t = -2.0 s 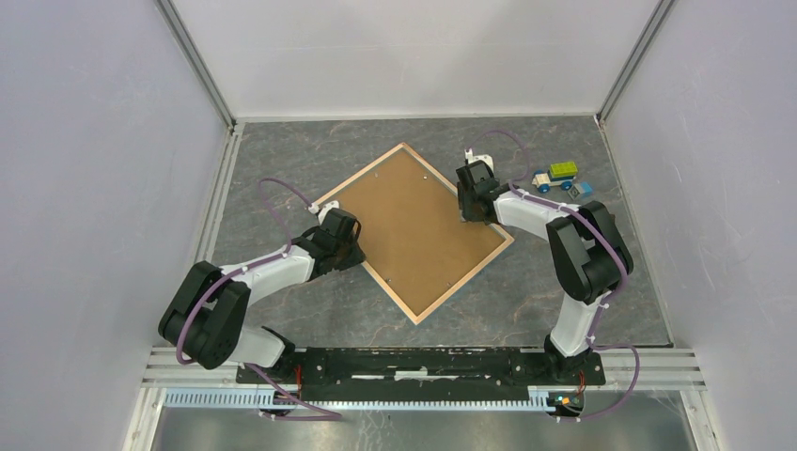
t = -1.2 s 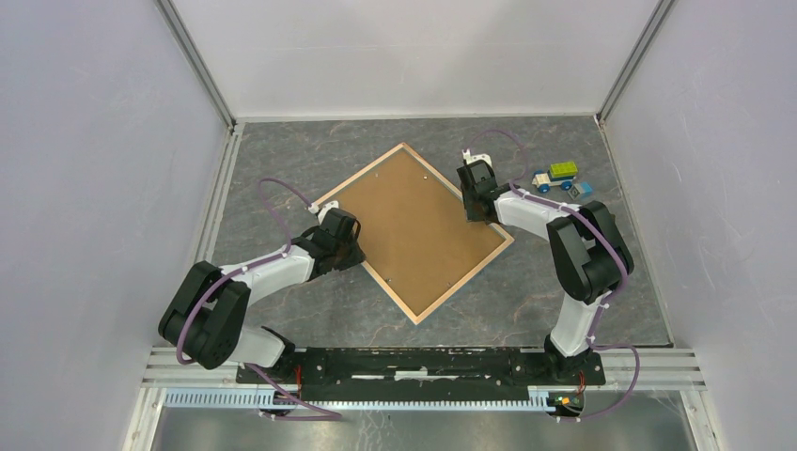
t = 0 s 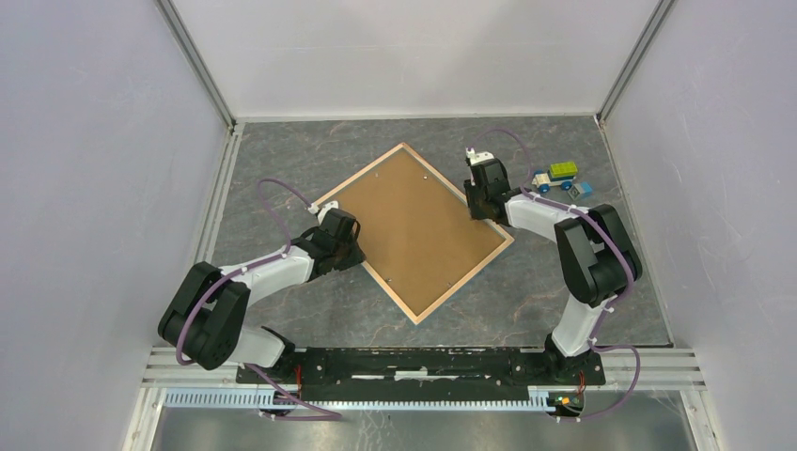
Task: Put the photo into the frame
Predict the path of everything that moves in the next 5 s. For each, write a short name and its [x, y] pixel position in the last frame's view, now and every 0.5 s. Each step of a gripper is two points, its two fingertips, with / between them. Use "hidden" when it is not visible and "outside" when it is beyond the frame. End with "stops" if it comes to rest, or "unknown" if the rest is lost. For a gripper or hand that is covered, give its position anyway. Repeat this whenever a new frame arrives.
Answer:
robot's left gripper: [357, 259]/[363, 256] [357, 259]/[363, 256] [357, 259]/[363, 256] [357, 258]/[363, 256] [358, 242]/[363, 239] [334, 240]/[360, 227] [354, 290]/[375, 273] [389, 314]/[401, 293] [390, 292]/[395, 281] [372, 285]/[379, 277] [368, 286]/[374, 280]
robot's right gripper: [473, 211]/[482, 209] [476, 215]/[489, 212] [477, 215]/[487, 212] [479, 213]/[485, 211] [484, 216]/[490, 215] [465, 253]/[484, 251] [461, 199]/[485, 197] [465, 195]/[484, 193] [475, 201]/[496, 199] [457, 189]/[480, 190] [470, 200]/[491, 206]

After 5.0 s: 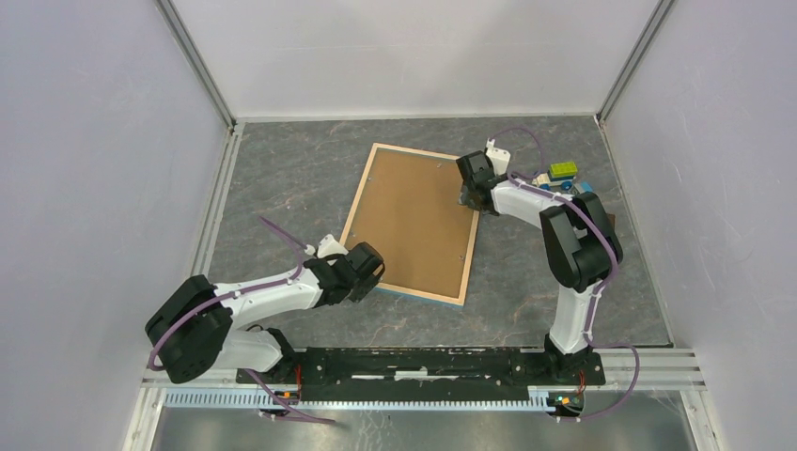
robot's left gripper: [368, 286]/[374, 280] [368, 286]/[374, 280] [368, 286]/[374, 280] [367, 286]/[374, 280] [367, 286]/[374, 280] [367, 286]/[374, 280] [366, 285]/[373, 279] [349, 271]/[357, 268] [329, 276]/[353, 252] [366, 306]/[381, 282] [376, 291]/[381, 286]

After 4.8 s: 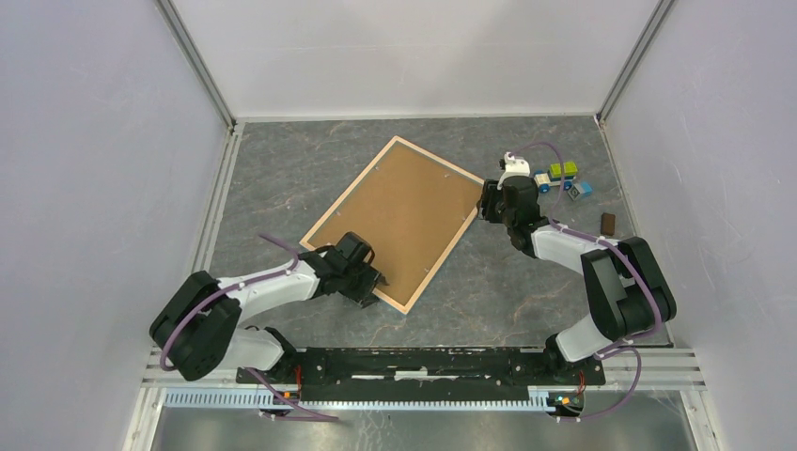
picture frame with photo: [398, 221] [407, 221] [416, 225] [422, 230] stops
robot's left gripper: [376, 298]/[385, 284] [358, 283]/[364, 280] [356, 284]/[363, 283] [354, 283]/[360, 281] [354, 283]/[360, 281] [354, 283]/[360, 281] [354, 283]/[360, 281] [354, 283]/[360, 281] [354, 283]/[360, 281] [354, 283]/[360, 281] [346, 286]/[359, 282]
robot's right gripper: [479, 203]/[495, 203] [481, 203]/[506, 204] [479, 204]/[511, 206] [489, 208]/[520, 210] [493, 217]/[518, 216] [492, 214]/[514, 213] [492, 211]/[509, 211] [496, 210]/[507, 209] [496, 210]/[507, 209] [496, 209]/[510, 209] [488, 210]/[518, 209]

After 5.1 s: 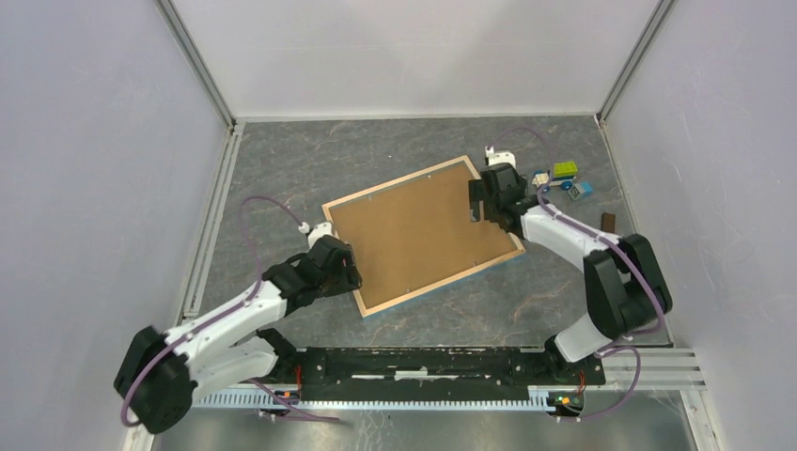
robot's left gripper: [336, 284]/[359, 278] [359, 263]/[387, 262] [373, 272]/[397, 276] [377, 277]/[401, 282] [383, 289]/[412, 300] [412, 288]/[439, 312] [423, 281]/[441, 308] [427, 271]/[436, 287] [406, 274]/[430, 305] [396, 279]/[421, 309] [401, 280]/[427, 309]
robot's right gripper: [480, 211]/[513, 208] [487, 238]/[520, 242] [486, 263]/[506, 280] [486, 263]/[492, 270] [490, 273]/[490, 273] [494, 273]/[494, 273] [494, 266]/[494, 266] [494, 244]/[494, 244] [493, 244]/[506, 265] [479, 252]/[491, 266] [485, 262]/[488, 266]

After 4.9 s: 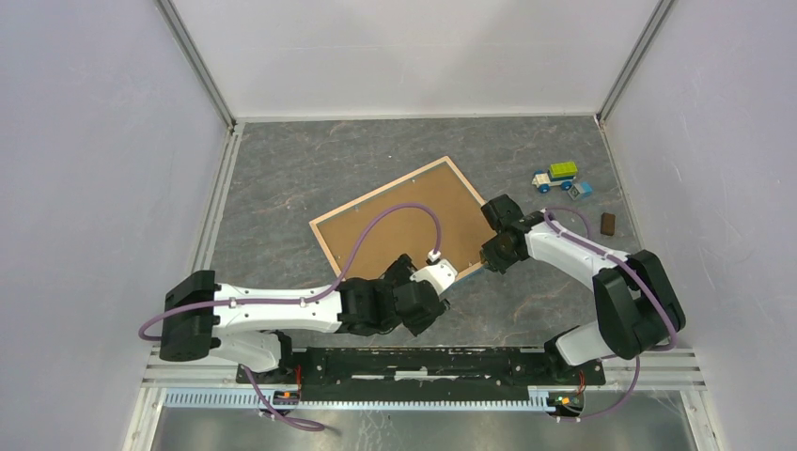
picture frame with photo: [410, 240] [410, 240] [410, 241] [410, 242] [404, 243] [392, 242] [385, 251] [403, 242] [460, 237] [462, 240] [458, 243]
robot's left gripper: [400, 280]/[426, 309] [404, 282]/[429, 311] [408, 286]/[432, 315] [419, 278]/[439, 306] [418, 276]/[424, 287] [401, 262]/[406, 270] [380, 256]/[387, 265] [391, 218]/[398, 224] [450, 191]/[454, 196] [431, 197]/[434, 198] [416, 199]/[426, 200]
robot's right gripper: [485, 262]/[488, 266] [481, 260]/[489, 271] [483, 265]/[484, 265] [485, 264]/[485, 264] [483, 263]/[483, 263] [493, 181]/[525, 181] [505, 191]/[544, 172] [503, 194]/[543, 176] [510, 198]/[550, 180] [505, 199]/[544, 183] [504, 203]/[543, 187]

